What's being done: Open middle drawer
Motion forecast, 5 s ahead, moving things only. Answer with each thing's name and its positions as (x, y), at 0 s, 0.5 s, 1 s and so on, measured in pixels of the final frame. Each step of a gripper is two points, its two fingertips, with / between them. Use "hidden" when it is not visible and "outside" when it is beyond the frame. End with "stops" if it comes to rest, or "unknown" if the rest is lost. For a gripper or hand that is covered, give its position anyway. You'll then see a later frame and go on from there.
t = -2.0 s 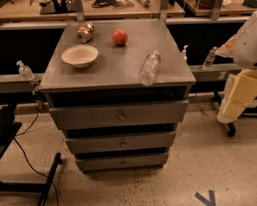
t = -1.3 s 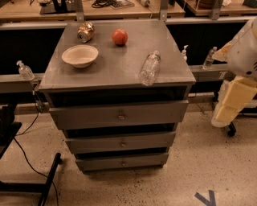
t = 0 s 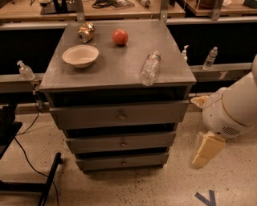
robot gripper: (191, 100)/(193, 167) (183, 126)/(183, 182) (176, 135)/(176, 186) (170, 135)/(171, 185) (163, 136)/(166, 184) (156, 135)/(159, 180) (149, 134)/(153, 175) (145, 132)/(149, 172) (141, 129)/(145, 167) (136, 126)/(141, 162) (133, 126)/(137, 157)

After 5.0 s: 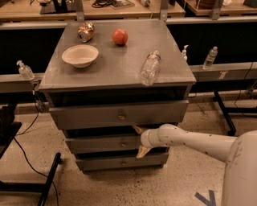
gray drawer with metal knob: (120, 141) (120, 141) (120, 141) (120, 145) (120, 146) (120, 147) (120, 149) (120, 149) stops
robot gripper: (133, 126)/(137, 157) (132, 131)/(134, 149) (132, 133)/(132, 142) (133, 139)/(133, 149) (133, 140)/(134, 151) (138, 143)/(139, 164) (138, 147)/(141, 170) (139, 148)/(141, 173) (141, 149)/(142, 175) (138, 151)/(140, 177) (131, 150)/(135, 173)

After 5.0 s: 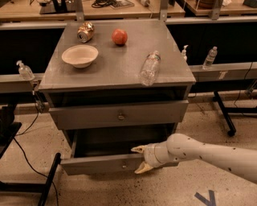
robot gripper: (131, 150)/(135, 173) (128, 144)/(134, 171) (130, 146)/(135, 171) (132, 150)/(137, 173) (135, 153)/(139, 178) (137, 157)/(142, 183) (138, 158)/(143, 184) (139, 160)/(144, 186) (140, 161)/(144, 187) (140, 157)/(147, 190) (140, 154)/(150, 194)

